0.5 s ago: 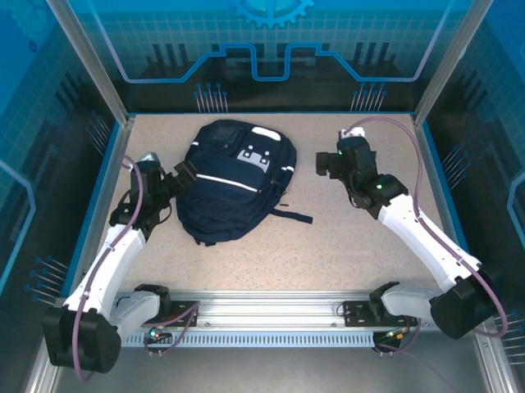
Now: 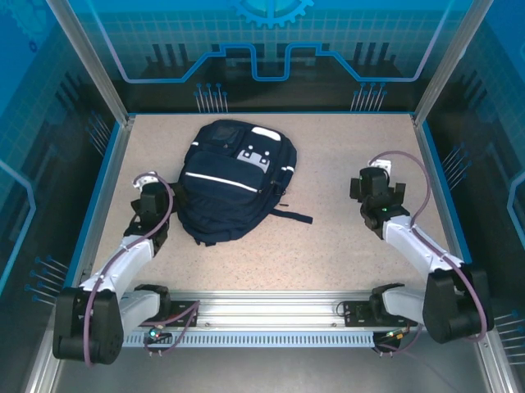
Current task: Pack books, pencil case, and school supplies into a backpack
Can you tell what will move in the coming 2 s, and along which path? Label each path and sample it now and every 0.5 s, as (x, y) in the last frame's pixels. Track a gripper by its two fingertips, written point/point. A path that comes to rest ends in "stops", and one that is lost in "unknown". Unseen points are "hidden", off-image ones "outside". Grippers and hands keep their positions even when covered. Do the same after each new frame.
navy blue backpack: (235, 180) (238, 179) (249, 173) stops
left gripper: (139, 205)/(178, 190) (152, 201)/(189, 191) (162, 190)/(202, 187) (155, 187)/(194, 184) (156, 188)/(195, 187)
right gripper: (354, 185)/(398, 189) (345, 184)/(384, 185) (342, 183)/(381, 183) (341, 185)/(382, 183) (338, 187)/(379, 182)

